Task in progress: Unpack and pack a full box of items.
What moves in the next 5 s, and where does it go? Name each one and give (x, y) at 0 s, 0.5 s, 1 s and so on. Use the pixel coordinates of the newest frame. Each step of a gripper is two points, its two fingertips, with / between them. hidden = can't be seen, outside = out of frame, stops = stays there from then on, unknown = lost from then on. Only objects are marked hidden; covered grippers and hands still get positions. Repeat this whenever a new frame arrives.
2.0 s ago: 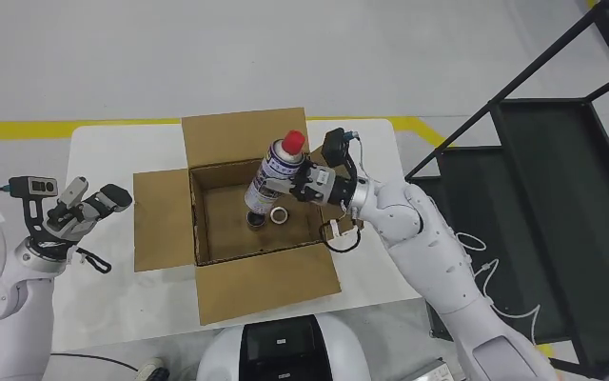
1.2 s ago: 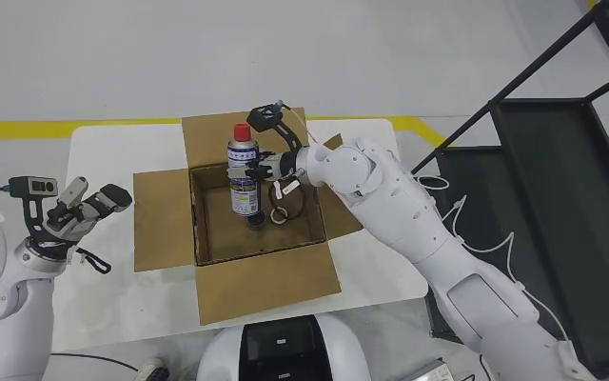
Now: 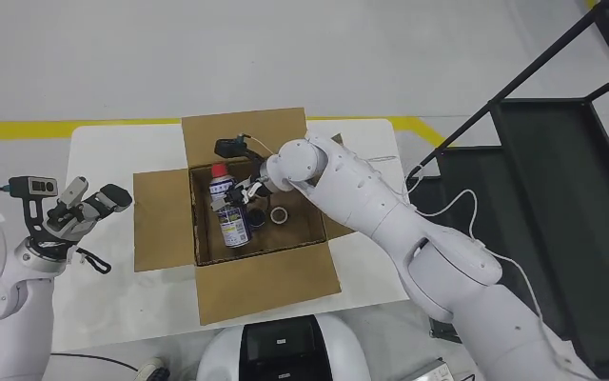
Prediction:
spray can with red cap: (228, 207) (226, 217) (221, 223) (225, 221) (232, 219) (235, 221) (236, 221) (236, 221) hidden hidden hidden
robot's left gripper: (127, 186)/(80, 181) (127, 186)/(80, 181) (127, 186)/(80, 181) (115, 186)/(71, 178) (121, 194)/(99, 182) (159, 198)/(142, 192) (188, 209)/(158, 209) (220, 209)/(210, 206) (221, 213)/(217, 212) (222, 214)/(222, 215) (228, 218)/(230, 221)
robot's right gripper: (213, 207)/(233, 200) (211, 217)/(233, 211) (201, 215)/(244, 205) (200, 193)/(233, 177) (245, 227)/(255, 188) (293, 235)/(301, 196) (360, 220)/(364, 190) (361, 198)/(368, 186) (299, 210)/(309, 188) (257, 211)/(280, 197) (256, 213)/(281, 198)

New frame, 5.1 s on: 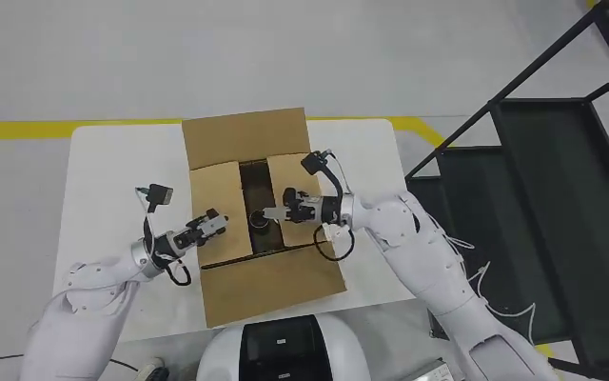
robot's left gripper: (226, 216)/(225, 220) (202, 212)/(184, 219) (193, 211)/(172, 219) (193, 209)/(174, 217) (187, 205)/(166, 211) (177, 184)/(163, 184) (173, 171)/(162, 164) (157, 153)/(158, 140) (162, 134)/(175, 121) (165, 132)/(183, 116) (191, 124)/(212, 110)
robot's right gripper: (264, 214)/(285, 198) (325, 258)/(326, 235) (321, 269)/(333, 260) (321, 285)/(322, 261) (311, 261)/(310, 233) (288, 237)/(300, 220) (282, 236)/(295, 221) stops

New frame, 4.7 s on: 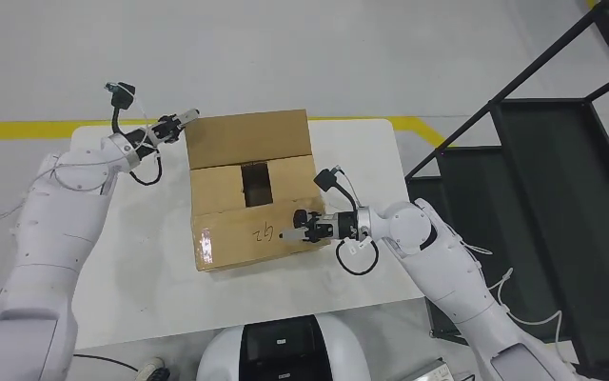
robot's left gripper: (178, 127)/(198, 113) (198, 123)/(215, 109) (203, 130)/(207, 121) (206, 146)/(204, 150) (216, 182)/(219, 197) (216, 200)/(220, 222) (209, 208)/(210, 223) (207, 211)/(204, 207) (210, 214)/(212, 207) (211, 214)/(214, 208) (213, 215)/(219, 207)
robot's right gripper: (282, 236)/(295, 221) (282, 236)/(295, 221) (282, 236)/(295, 221) (282, 236)/(295, 221) (280, 234)/(295, 219) (275, 225)/(296, 214) (273, 224)/(296, 214) (277, 223)/(300, 213) (281, 221)/(302, 211) (284, 218)/(304, 207) (289, 219)/(306, 205)

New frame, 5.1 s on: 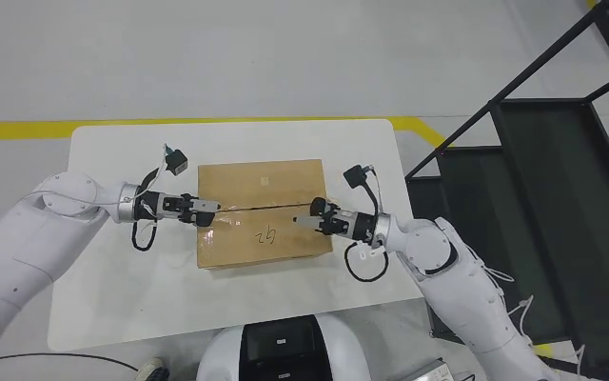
brown cardboard box: (264, 214) (264, 214) (264, 214) (264, 214) (264, 214) (264, 214) (264, 214) (262, 215) (257, 216) (252, 217) (249, 217)
clear tape strip: (362, 217) (363, 215) (364, 215) (365, 212) (366, 208) (365, 201) (351, 196) (329, 193) (320, 193) (310, 193) (304, 193)
robot's right gripper: (296, 220)/(312, 207) (327, 223)/(340, 229) (328, 211)/(331, 230) (351, 203)/(348, 220) (363, 196)/(355, 214) (356, 195)/(355, 198) (338, 193)/(338, 193) (304, 193)/(304, 193) (287, 200)/(288, 200) (283, 205)/(283, 205) (276, 199)/(299, 197)

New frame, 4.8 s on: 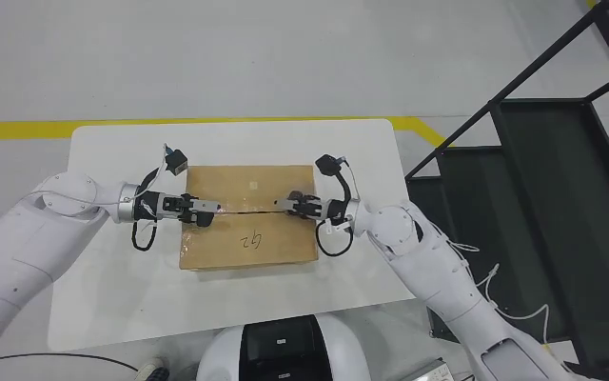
clear tape strip: (304, 193) (304, 192) (303, 190) (300, 190) (292, 194) (285, 198) (295, 195) (306, 192) (296, 195) (283, 200) (283, 198)
robot's left gripper: (212, 216)/(218, 207) (212, 216)/(218, 207) (212, 216)/(218, 207) (212, 216)/(218, 207) (212, 216)/(218, 207) (212, 216)/(218, 207) (212, 216)/(218, 207) (212, 216)/(218, 207) (212, 216)/(218, 207) (212, 209)/(216, 198) (185, 195)/(181, 180)
robot's right gripper: (275, 202)/(291, 201) (276, 197)/(301, 191) (279, 189)/(293, 185) (289, 185)/(289, 185) (263, 196)/(263, 196) (251, 203)/(252, 202) (260, 193)/(260, 193) (306, 185)/(306, 185) (273, 194)/(273, 194) (255, 207)/(255, 207) (254, 202)/(254, 202)

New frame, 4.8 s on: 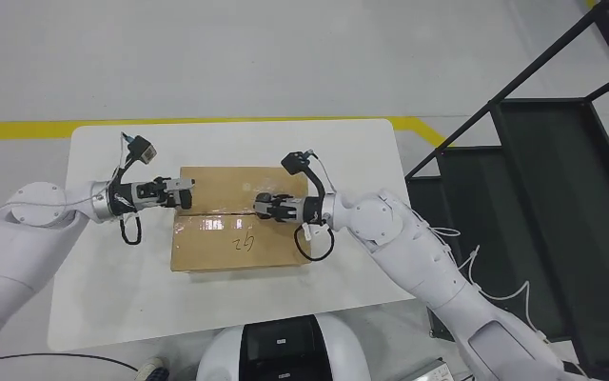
clear tape strip: (280, 199) (289, 197) (298, 195) (326, 193) (346, 195) (355, 196) (353, 196) (333, 191) (322, 189) (318, 189) (305, 192)
robot's left gripper: (196, 195)/(192, 182) (181, 203)/(176, 188) (184, 209)/(173, 200) (188, 213)/(189, 198) (189, 213)/(193, 197) (191, 212)/(195, 196) (192, 212)/(197, 197) (193, 213)/(198, 198) (195, 214)/(201, 198) (195, 208)/(204, 198) (196, 211)/(209, 198)
robot's right gripper: (253, 205)/(253, 205) (265, 196)/(266, 196) (280, 193)/(280, 193) (314, 184)/(315, 184) (354, 183)/(354, 183) (367, 182)/(367, 182) (368, 186)/(368, 186) (326, 184)/(326, 184) (311, 184)/(311, 184) (307, 185)/(308, 185) (287, 190)/(287, 190)

